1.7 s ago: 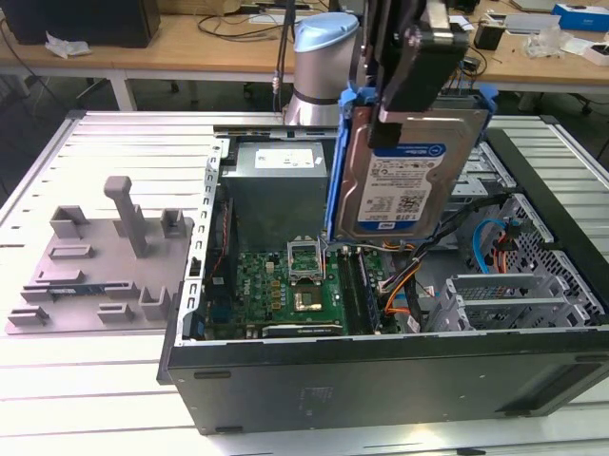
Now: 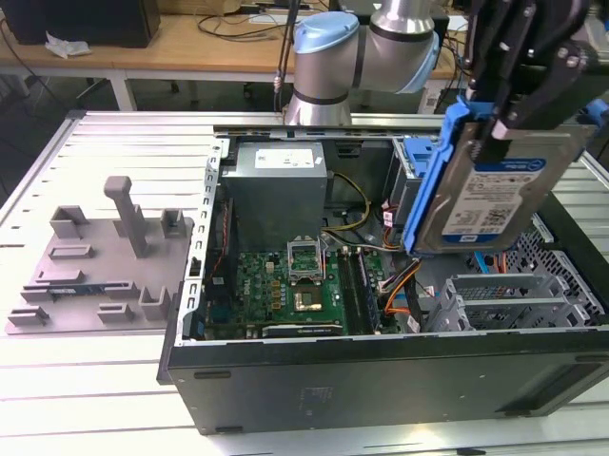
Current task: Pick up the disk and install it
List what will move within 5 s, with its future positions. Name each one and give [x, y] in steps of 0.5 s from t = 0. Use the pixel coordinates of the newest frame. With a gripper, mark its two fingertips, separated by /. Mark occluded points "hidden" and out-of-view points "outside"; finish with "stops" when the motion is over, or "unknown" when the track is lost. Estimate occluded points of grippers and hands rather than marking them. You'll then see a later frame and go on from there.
hard disk in blue caddy: [496, 181] [510, 186] [525, 190] [539, 194] [554, 198] [557, 199] [558, 200] [559, 201] [559, 203] [553, 210] [552, 212]
gripper: [476, 133]/[490, 152] [502, 139]/[517, 159] [524, 144]/[541, 165] [541, 146]/[558, 167] [545, 148]/[562, 169] [546, 149]/[563, 170] [546, 149]/[563, 170] [548, 151]/[565, 172] [548, 152]/[566, 174] [541, 161]/[559, 182] [539, 163]/[557, 185]

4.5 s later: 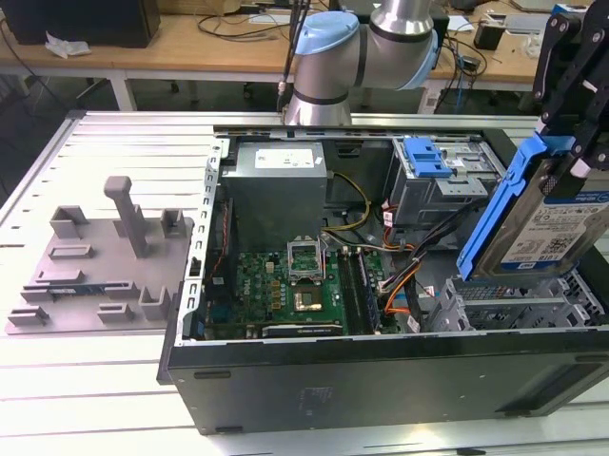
hard disk in blue caddy: [553, 210] [552, 212] [552, 214] [551, 215] [551, 218] [550, 220] [549, 222] [548, 224] [547, 226] [546, 228] [544, 232]
gripper: [541, 161]/[559, 182] [539, 163]/[557, 185] [540, 166]/[557, 187] [539, 168]/[557, 190] [540, 171]/[557, 192] [539, 174]/[556, 195] [539, 175]/[555, 197] [537, 177]/[554, 198] [537, 179]/[553, 200] [537, 181]/[553, 203] [535, 185]/[551, 206]

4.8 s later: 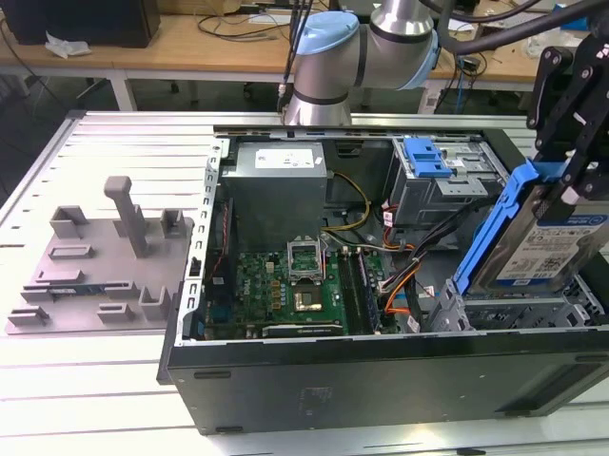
hard disk in blue caddy: [545, 230] [543, 234] [541, 238] [539, 241] [537, 244] [535, 247] [533, 251] [531, 255] [529, 258] [526, 263] [521, 270]
gripper: [536, 183]/[552, 205] [534, 187]/[549, 209] [531, 192]/[546, 214] [529, 195]/[544, 217] [527, 199]/[542, 221] [525, 202]/[539, 224] [523, 206]/[537, 228] [520, 211]/[534, 233] [518, 215]/[532, 237] [515, 220]/[529, 242] [513, 223]/[527, 246]

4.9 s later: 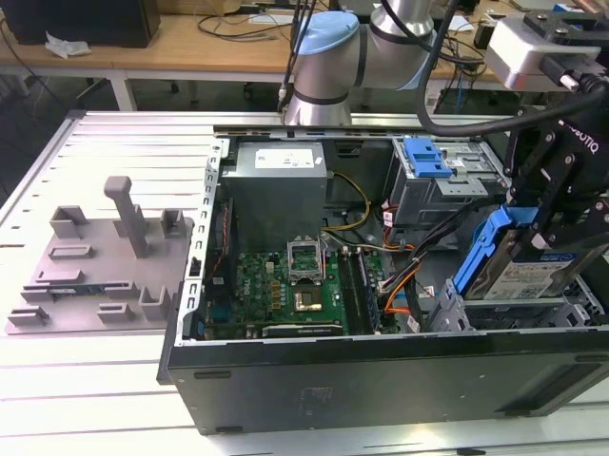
hard disk in blue caddy: [524, 266] [507, 288] [489, 311] stops
gripper: [514, 223]/[527, 245] [511, 219]/[530, 251] [509, 215]/[533, 253] [510, 215]/[533, 253] [510, 215]/[533, 253] [510, 216]/[533, 254] [513, 222]/[539, 257] [502, 206]/[527, 237] [488, 183]/[510, 209] [479, 167]/[499, 191] [499, 167]/[522, 189]

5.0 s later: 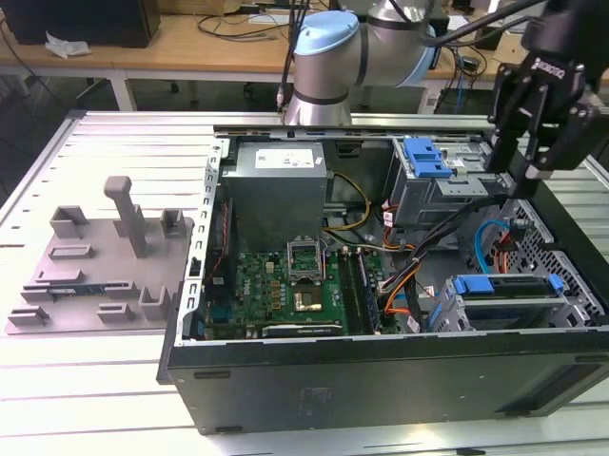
gripper: [499, 167]/[522, 189] [510, 168]/[534, 190] [508, 171]/[527, 193] [516, 173]/[535, 195] [528, 176]/[548, 197] [531, 184]/[550, 205] [536, 187]/[556, 208] [538, 191]/[555, 211] [537, 191]/[554, 208] [538, 195]/[557, 211] [525, 190]/[542, 204]

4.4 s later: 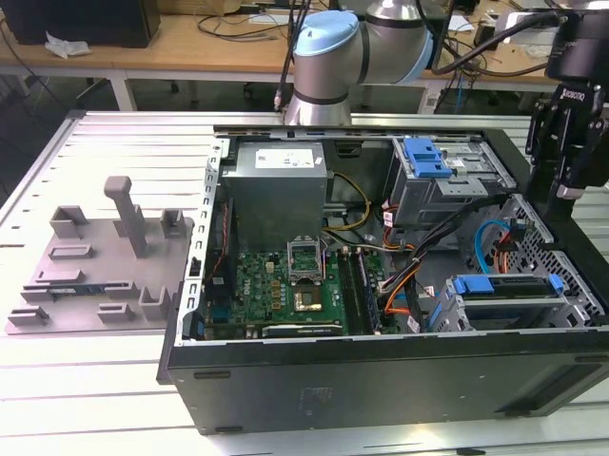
gripper: [539, 194]/[558, 210] [527, 192]/[544, 206] [529, 194]/[541, 204] [531, 196]/[544, 206] [529, 198]/[542, 208] [525, 201]/[536, 210] [524, 204]/[535, 214] [526, 208]/[538, 219] [527, 212]/[538, 222] stops

